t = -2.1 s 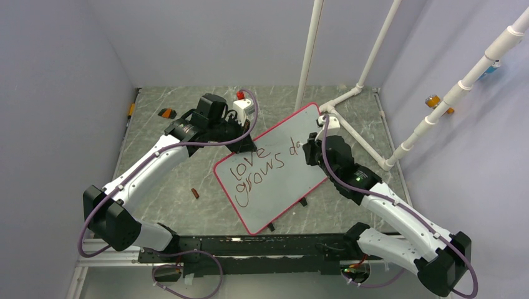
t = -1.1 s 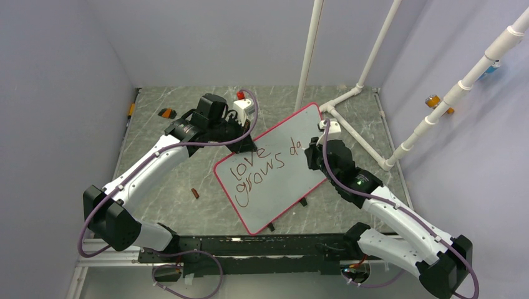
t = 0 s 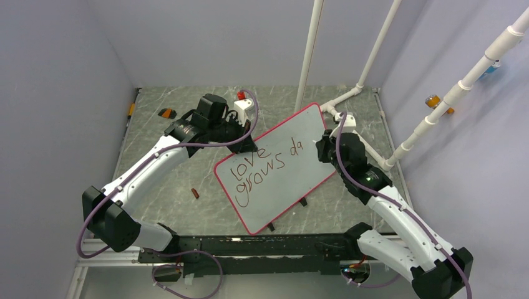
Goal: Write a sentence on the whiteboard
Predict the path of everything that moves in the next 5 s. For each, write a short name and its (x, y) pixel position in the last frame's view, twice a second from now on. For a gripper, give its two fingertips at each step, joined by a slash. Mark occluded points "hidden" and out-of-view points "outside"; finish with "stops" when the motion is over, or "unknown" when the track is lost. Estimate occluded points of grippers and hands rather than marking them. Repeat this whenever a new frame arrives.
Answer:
robot's right gripper: (318, 143)/(320, 143) (317, 141)/(319, 141) (312, 140)/(314, 139) (312, 143)/(314, 143) (315, 145)/(317, 145) (310, 137)/(312, 137) (309, 136)/(311, 136) (311, 136)/(313, 136) (315, 135)/(317, 135) (312, 130)/(315, 130) (313, 136)/(315, 136)

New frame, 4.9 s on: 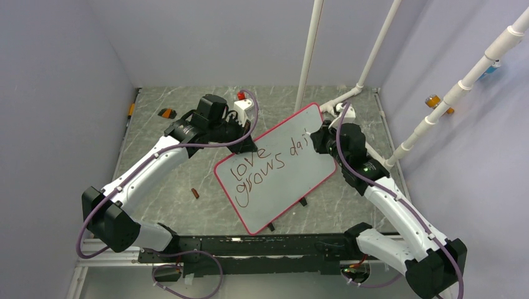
white marker: (317, 136) (318, 148) (319, 145) (321, 141) (319, 138) (319, 137) (320, 136) (321, 134) (321, 138) (321, 146) (321, 154)
robot's right gripper: (313, 134)/(315, 134) (314, 146)/(316, 146) (316, 143)/(318, 143) (319, 139)/(321, 139) (316, 136)/(318, 136) (316, 139)/(319, 139) (319, 138)/(321, 138) (318, 130)/(320, 131) (318, 135)/(320, 135) (319, 143)/(321, 143) (318, 153)/(320, 153)

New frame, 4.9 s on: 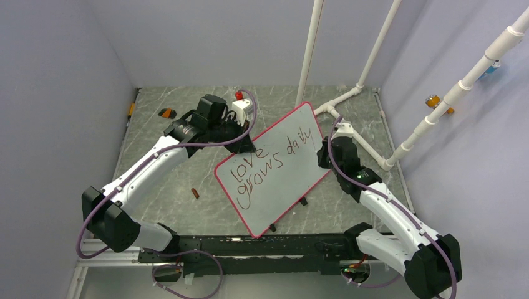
white marker: (322, 154) (317, 153) (325, 152) (332, 155) (335, 158) stops
robot's left gripper: (254, 148)/(254, 148) (254, 148)/(254, 148) (256, 148)/(256, 148) (257, 149)/(257, 149) (260, 152)/(260, 152) (262, 150)/(262, 150) (257, 148)/(258, 150) (252, 146)/(255, 150) (249, 145)/(253, 150) (247, 144)/(252, 151) (235, 132)/(244, 141)
robot's right gripper: (318, 152)/(321, 153) (312, 152)/(314, 152) (321, 146)/(323, 146) (328, 152)/(330, 152) (331, 155)/(333, 155) stops

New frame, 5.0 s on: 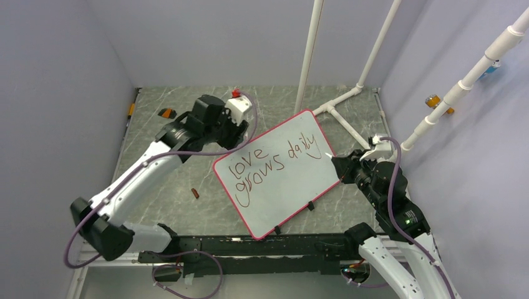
robot's left gripper: (232, 130)/(242, 139) (184, 154)/(203, 155) (170, 191)/(187, 185) (185, 192)/(195, 188) (189, 195)/(196, 192) (192, 198)/(198, 195) (191, 196)/(198, 192) (189, 195)/(195, 193) (193, 194)/(193, 194) (203, 184)/(203, 184) (197, 166)/(197, 166)

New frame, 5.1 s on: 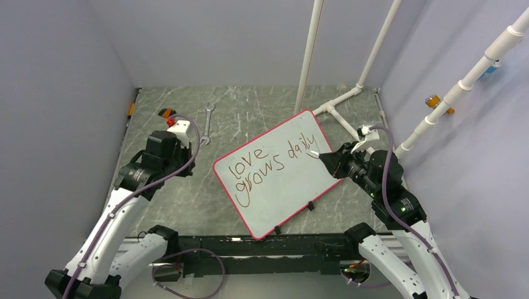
white marker: (325, 157) (316, 158) (308, 160) (301, 161) (295, 156) (288, 154) (281, 155) (274, 155) stops
red marker cap: hidden hidden (236, 149) (245, 153) (249, 156) stops
robot's left gripper: (193, 164)/(193, 164) (205, 157)/(205, 157) (229, 153)/(229, 153) (243, 153)/(243, 153) (246, 159)/(246, 159) stops
robot's right gripper: (321, 154)/(323, 154) (312, 154)/(314, 154) (305, 157)/(306, 156) (299, 160)/(300, 159) (293, 155)/(294, 154) (283, 152)/(284, 151) (273, 154)/(274, 153) (271, 154)/(272, 153) stops

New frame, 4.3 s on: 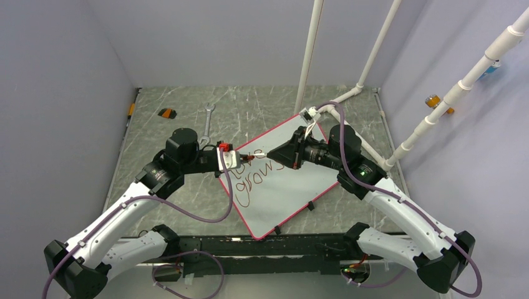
white marker: (271, 154) (270, 156) (270, 157) (267, 155) (264, 154) (261, 157) (259, 161) (256, 163) (249, 161) stops
red marker cap: (250, 157) (250, 158) (250, 158) (250, 158) (249, 159) (248, 161) (247, 166) (245, 167) (239, 166) stops
robot's left gripper: (248, 160)/(248, 160) (248, 160)/(248, 160) (249, 160)/(249, 160) (249, 160)/(249, 160) (248, 161)/(248, 161) (247, 163)/(247, 163) (248, 168)/(248, 168) (246, 168)/(246, 168) (239, 168)/(239, 168) (237, 167)/(237, 167) (244, 158)/(246, 166)
robot's right gripper: (268, 154)/(269, 153) (267, 155)/(268, 153) (267, 157)/(269, 155) (264, 155)/(265, 153) (260, 154)/(261, 153) (256, 156)/(258, 155) (254, 163)/(255, 160) (251, 163)/(252, 161) (243, 162)/(244, 160) (240, 160)/(241, 159) (247, 158)/(249, 157)

